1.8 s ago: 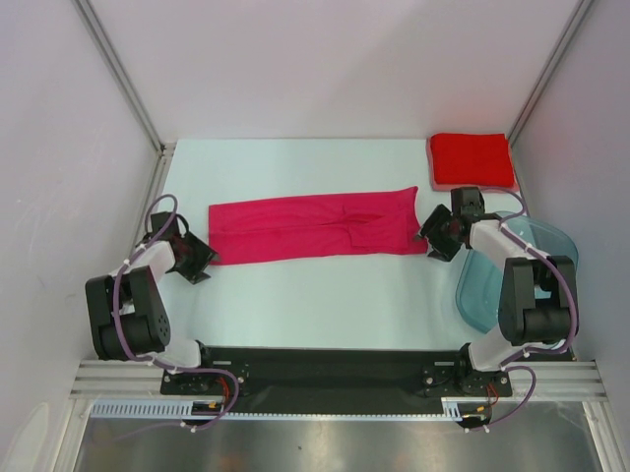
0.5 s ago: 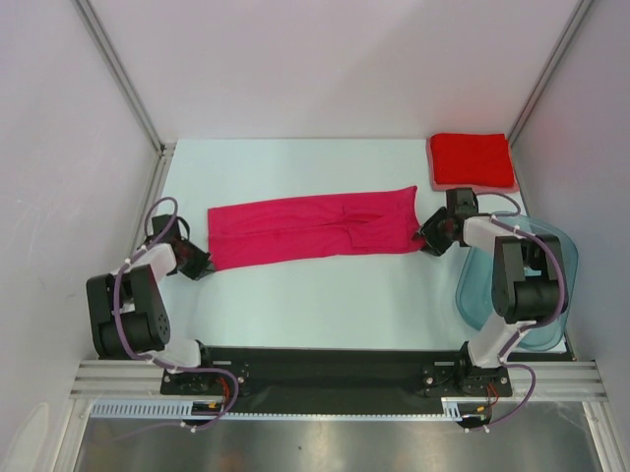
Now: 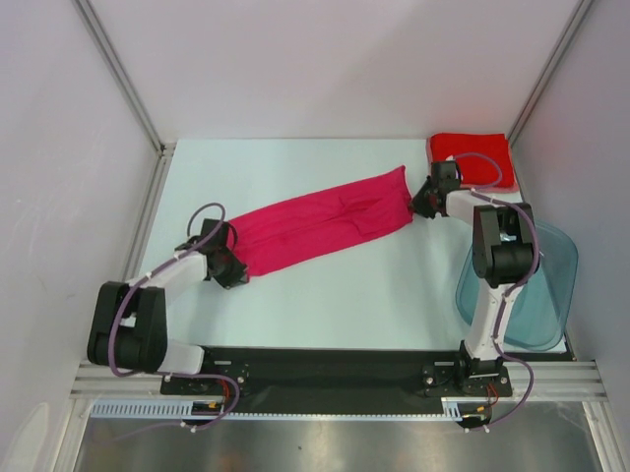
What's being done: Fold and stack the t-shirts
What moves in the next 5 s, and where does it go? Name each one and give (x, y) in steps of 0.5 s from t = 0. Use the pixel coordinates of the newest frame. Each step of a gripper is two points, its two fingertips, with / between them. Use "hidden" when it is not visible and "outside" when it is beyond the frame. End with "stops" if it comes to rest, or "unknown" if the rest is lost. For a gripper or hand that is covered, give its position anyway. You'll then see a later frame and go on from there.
magenta t-shirt: (321, 221) (323, 227) (324, 231) stops
robot's left gripper: (245, 282)/(245, 282) (281, 308)/(281, 308) (312, 336)/(320, 334) (310, 280)/(328, 278) (235, 266)/(251, 259) (235, 286)/(250, 279) (248, 296)/(253, 293) (261, 312)/(261, 312) (278, 322)/(278, 322) (273, 316)/(283, 310) (268, 313)/(279, 307)
robot's right gripper: (410, 207)/(413, 210) (393, 170)/(396, 172) (381, 154)/(390, 160) (394, 166)/(409, 176) (388, 168)/(399, 176) (383, 162)/(392, 169) (380, 160)/(385, 165) (374, 158)/(375, 159) (361, 152)/(369, 159) (393, 191)/(408, 201) (351, 312)/(364, 316)

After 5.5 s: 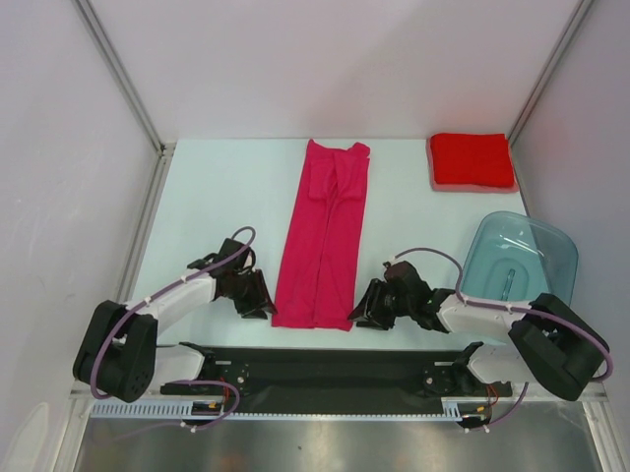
magenta t-shirt: (324, 236) (324, 236) (324, 236) (327, 239) (330, 242) (332, 244) (333, 245) (333, 223) (332, 216) stops
robot's left gripper: (267, 316)/(276, 312) (267, 316)/(275, 312) (266, 318)/(276, 313) (272, 322)/(282, 317) (283, 328)/(288, 326) (292, 336)/(292, 336) (295, 318)/(295, 318) (300, 248)/(300, 248) (302, 226)/(302, 226) (298, 220)/(298, 220) (299, 216)/(299, 216)
robot's right gripper: (348, 319)/(356, 323) (347, 323)/(354, 327) (350, 325)/(350, 325) (363, 332)/(363, 332) (366, 332)/(366, 332) (371, 336)/(371, 336) (378, 318)/(378, 318) (372, 248)/(372, 248) (370, 224)/(370, 224) (369, 220)/(369, 220) (369, 217)/(369, 217)

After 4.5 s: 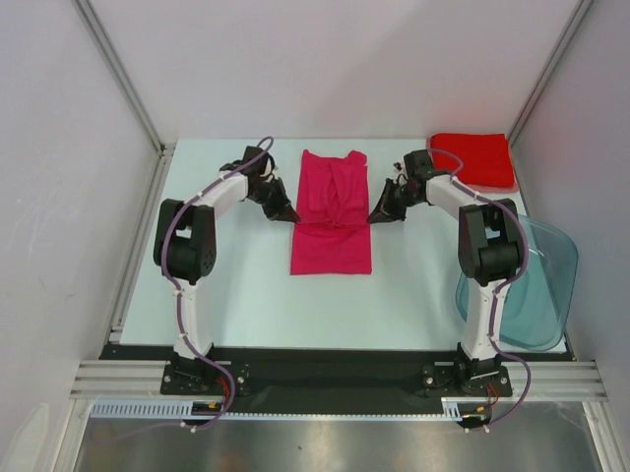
robot's left gripper: (299, 220)/(299, 220) (300, 217)/(300, 217) (299, 209)/(299, 209) (286, 199)/(290, 196) (333, 221)/(333, 221) (335, 221)/(335, 221) (326, 195)/(327, 194) (311, 213)/(312, 212) (316, 220)/(316, 220) (314, 200)/(315, 200) (303, 188)/(306, 188)
robot's right gripper: (369, 222)/(369, 222) (369, 218)/(369, 218) (369, 213)/(369, 213) (378, 198)/(385, 201) (350, 224)/(350, 225) (357, 233)/(357, 233) (361, 231)/(361, 231) (356, 232)/(356, 232) (354, 234)/(354, 234) (355, 233)/(355, 233) (355, 243)/(355, 243)

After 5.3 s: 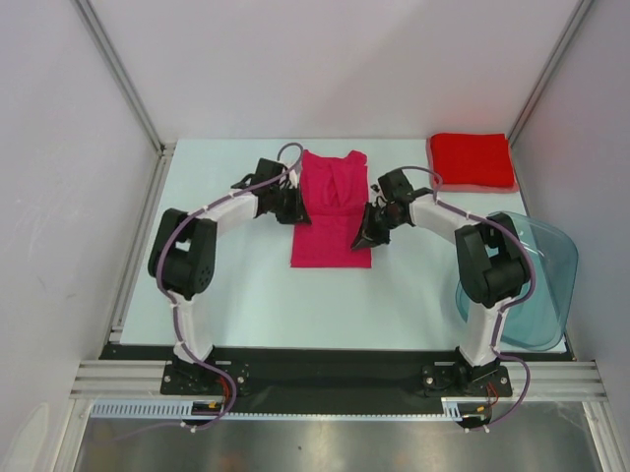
magenta t-shirt: (332, 211) (332, 211) (331, 209) (331, 209) (331, 209) (331, 209) (331, 209) (331, 210) (333, 224) (336, 253) (336, 261)
robot's left gripper: (311, 223)/(311, 223) (316, 209)/(316, 209) (291, 208)/(300, 207) (282, 262)/(296, 257) (288, 269)/(299, 258) (287, 269)/(296, 259) (290, 263)/(296, 256) (293, 260)/(294, 259) (296, 268)/(296, 268) (305, 317)/(305, 317) (303, 324)/(303, 324)
robot's right gripper: (353, 248)/(353, 248) (354, 245)/(354, 245) (365, 247)/(374, 250) (368, 267)/(378, 275) (368, 260)/(375, 269) (363, 263)/(371, 272) (362, 260)/(370, 268) (363, 260)/(367, 263) (369, 271)/(369, 271) (382, 308)/(382, 308) (383, 316)/(383, 316)

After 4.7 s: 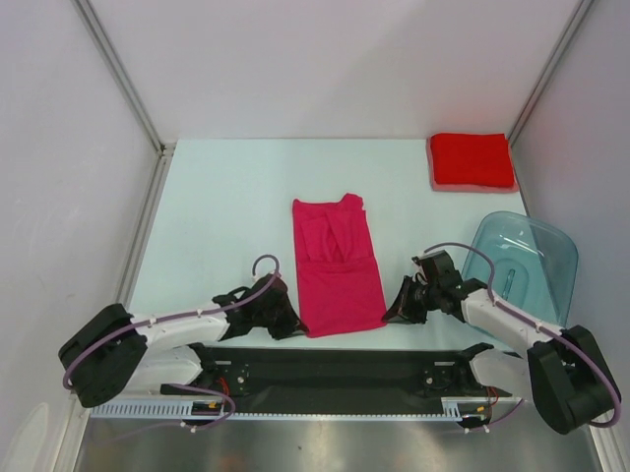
magenta t-shirt: (337, 267) (335, 255) (334, 241) (333, 231) (332, 228) (332, 225) (332, 222) (332, 222) (332, 222) (332, 220) (335, 215)
robot's left gripper: (307, 330)/(307, 330) (298, 296)/(298, 296) (303, 238)/(303, 238) (299, 211)/(299, 211) (298, 203)/(298, 203) (295, 198)/(297, 196) (285, 175)/(289, 174) (318, 207)/(319, 207) (325, 199)/(325, 199) (316, 191)/(316, 191) (311, 180)/(312, 179)
robot's right gripper: (384, 319)/(384, 319) (373, 285)/(373, 285) (363, 230)/(363, 230) (359, 205)/(359, 205) (361, 197)/(361, 197) (361, 194)/(361, 194) (375, 178)/(382, 184) (341, 200)/(341, 200) (340, 195)/(340, 195) (350, 188)/(350, 188) (355, 182)/(355, 182)

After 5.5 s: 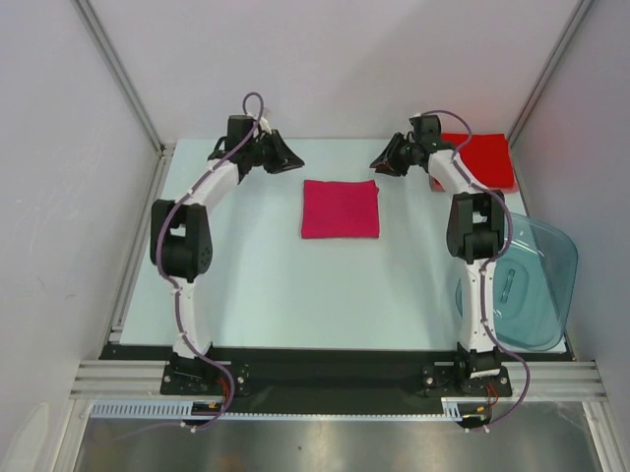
robot's left gripper: (304, 165)/(305, 165) (325, 222)/(325, 222) (323, 228)/(323, 228) (318, 231)/(318, 231) (304, 224)/(309, 222) (343, 242)/(352, 251) (359, 245)/(363, 255) (366, 242)/(368, 246) (368, 238)/(368, 238) (359, 239)/(359, 239) (354, 226)/(354, 226)
robot's right gripper: (371, 167)/(375, 171) (343, 211)/(343, 211) (342, 229)/(342, 229) (369, 231)/(369, 231) (387, 224)/(391, 227) (405, 212)/(422, 220) (429, 216)/(446, 227) (426, 219)/(442, 231) (419, 218)/(433, 229) (402, 216)/(413, 230) (381, 207)/(391, 222)

